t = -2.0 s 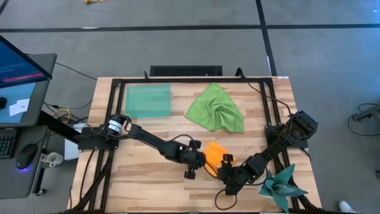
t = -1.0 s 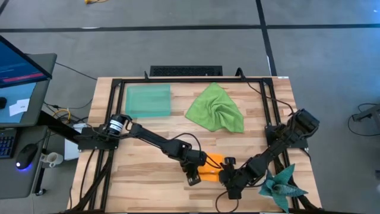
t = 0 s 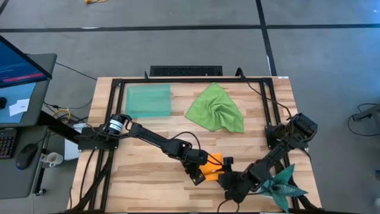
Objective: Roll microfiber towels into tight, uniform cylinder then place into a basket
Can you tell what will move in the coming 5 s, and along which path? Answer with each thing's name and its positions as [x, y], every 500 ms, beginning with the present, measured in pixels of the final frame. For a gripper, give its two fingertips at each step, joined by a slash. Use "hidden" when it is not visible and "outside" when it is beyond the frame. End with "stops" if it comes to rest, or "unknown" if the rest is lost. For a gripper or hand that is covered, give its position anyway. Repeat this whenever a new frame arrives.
robot's left gripper: [199, 180]/[199, 180] [200, 180]/[200, 180] [200, 179]/[200, 181] [193, 170]/[193, 175] [194, 171]/[193, 176] [201, 177]/[199, 182] [202, 167]/[201, 172] [201, 164]/[200, 169] [202, 172]/[200, 177] [202, 165]/[201, 168] [200, 166]/[199, 168]
robot's right gripper: [216, 181]/[216, 171] [216, 179]/[216, 174] [216, 177]/[216, 176] [216, 175]/[216, 173] [215, 173]/[215, 172] [214, 171]/[214, 170] [215, 172]/[215, 171] stops

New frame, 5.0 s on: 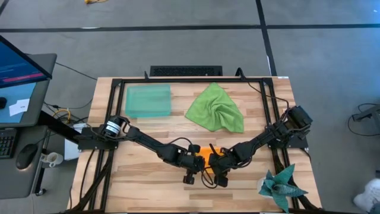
robot's left gripper: [200, 166]/[199, 168] [199, 165]/[199, 168] [199, 165]/[199, 168] [199, 165]/[199, 167] [199, 165]/[199, 167] [199, 165]/[199, 167] [200, 164]/[200, 167] [203, 160]/[203, 163] [201, 161]/[202, 164] [207, 170]/[206, 173] [206, 160]/[206, 163]
robot's right gripper: [216, 174]/[217, 171] [217, 171]/[218, 168] [218, 173]/[218, 168] [225, 167]/[225, 161] [220, 173]/[219, 166] [214, 168]/[214, 165] [219, 165]/[219, 164] [221, 167]/[221, 167] stops

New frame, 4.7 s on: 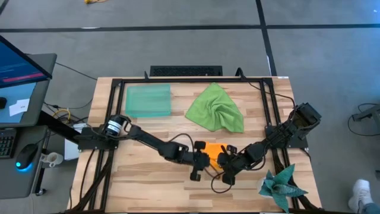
orange microfiber towel: [214, 156] [213, 156] [213, 155] [212, 154] [211, 154] [211, 153] [210, 153] [209, 152] stops
robot's left gripper: [209, 163]/[208, 166] [205, 160]/[204, 163] [203, 159]/[203, 162] [201, 159]/[201, 161] [200, 158]/[200, 161] [200, 158]/[200, 160] [200, 158]/[200, 160] [193, 150]/[194, 153] [193, 156]/[193, 159] [197, 156]/[196, 163] [198, 155]/[198, 161]
robot's right gripper: [221, 168]/[221, 167] [221, 168]/[221, 167] [220, 168]/[221, 164] [225, 163]/[225, 158] [222, 168]/[221, 163] [217, 168]/[216, 159] [217, 161]/[217, 155] [218, 160]/[218, 159] stops

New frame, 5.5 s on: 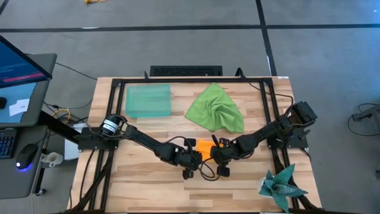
orange microfiber towel: [207, 150] [208, 152] [209, 155] [211, 166] [212, 171] [212, 170] [212, 169] stops
robot's left gripper: [198, 157]/[198, 157] [199, 154]/[198, 161] [199, 154]/[199, 161] [199, 162]/[199, 163] [188, 184]/[188, 185] [196, 180]/[196, 180] [205, 182]/[205, 182] [204, 169]/[204, 169] stops
robot's right gripper: [217, 163]/[217, 162] [217, 163]/[217, 162] [217, 164]/[217, 162] [220, 169]/[220, 168] [225, 178]/[225, 177] [222, 175]/[222, 174] [217, 172]/[217, 171] stops

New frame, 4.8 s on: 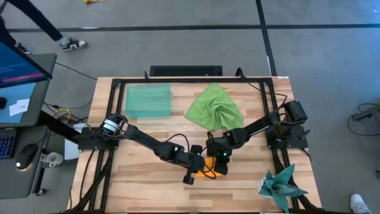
robot's left gripper: [203, 170]/[203, 170] [202, 172]/[202, 172] [201, 170]/[201, 170] [201, 170]/[201, 170] [201, 169]/[201, 169] [201, 169]/[201, 169] [201, 170]/[201, 170] [201, 170]/[201, 170] [201, 168]/[201, 168] [195, 163]/[195, 163] [198, 166]/[197, 169]
robot's right gripper: [217, 171]/[217, 171] [216, 172]/[217, 169] [221, 169]/[221, 165] [221, 158]/[221, 153] [218, 171]/[217, 165] [220, 166]/[219, 161] [220, 166]/[219, 160] [219, 174]/[217, 165] [218, 171]/[217, 166] stops

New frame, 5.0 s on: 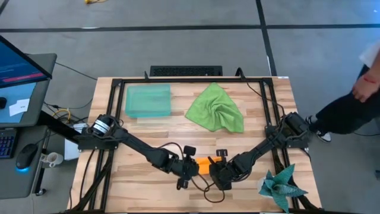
orange microfiber towel: [207, 165] [206, 163] [205, 166] [205, 176] [204, 179] stops
robot's left gripper: [198, 166]/[197, 169] [199, 164]/[198, 171] [198, 163]/[198, 166] [193, 181]/[193, 183] [191, 179]/[191, 182] [189, 178]/[188, 184] [188, 180]/[186, 187] [193, 174]/[191, 181] [199, 186]/[195, 193] [199, 183]/[196, 190] [196, 180]/[193, 185]
robot's right gripper: [216, 169]/[216, 167] [213, 167]/[213, 166] [215, 173]/[215, 171] [216, 187]/[216, 186] [214, 184]/[214, 182] stops

